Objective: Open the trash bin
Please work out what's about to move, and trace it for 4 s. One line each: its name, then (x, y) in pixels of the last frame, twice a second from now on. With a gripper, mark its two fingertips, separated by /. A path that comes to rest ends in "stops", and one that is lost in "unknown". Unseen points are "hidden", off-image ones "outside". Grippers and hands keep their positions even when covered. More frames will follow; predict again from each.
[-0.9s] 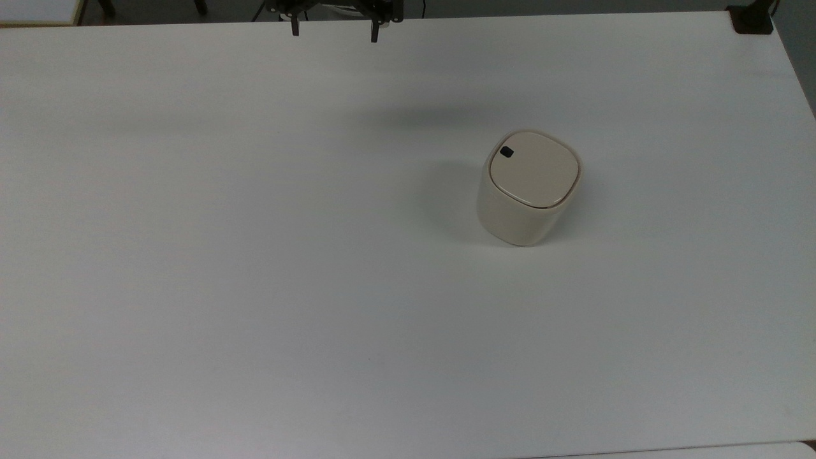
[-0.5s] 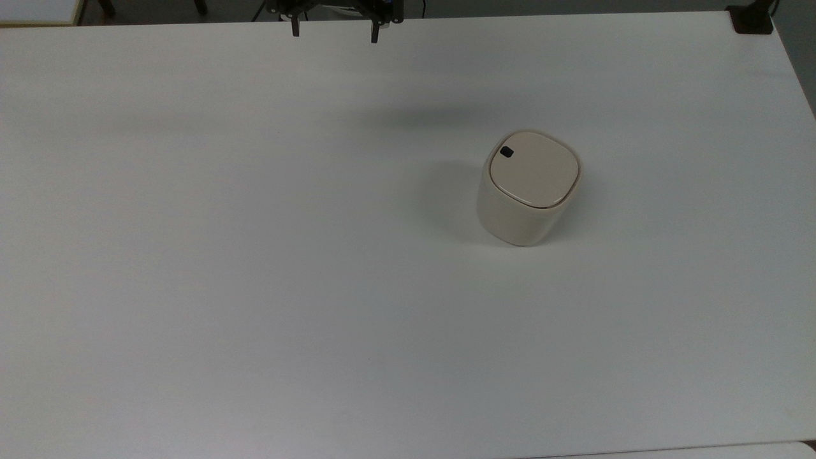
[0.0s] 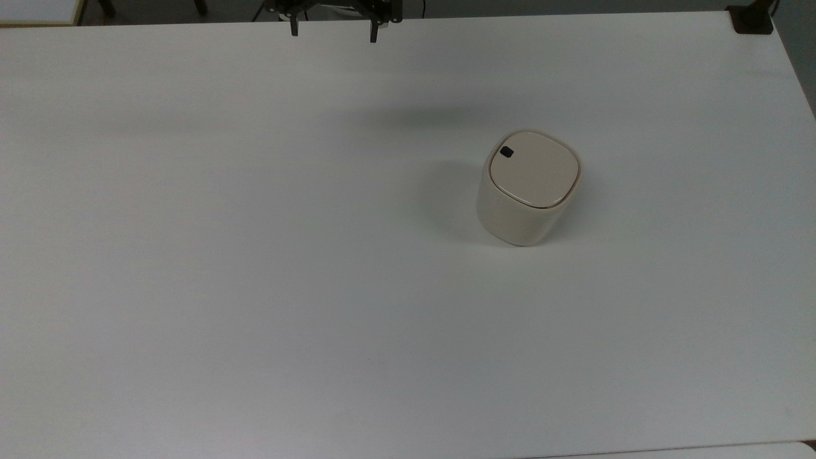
gripper: (300, 25)/(371, 34) (303, 26)/(374, 35) (317, 40)/(362, 45) (367, 76)/(367, 76) (481, 125)/(482, 124) (518, 157)/(518, 156) (521, 156)/(521, 156) (461, 66)/(462, 66) outside

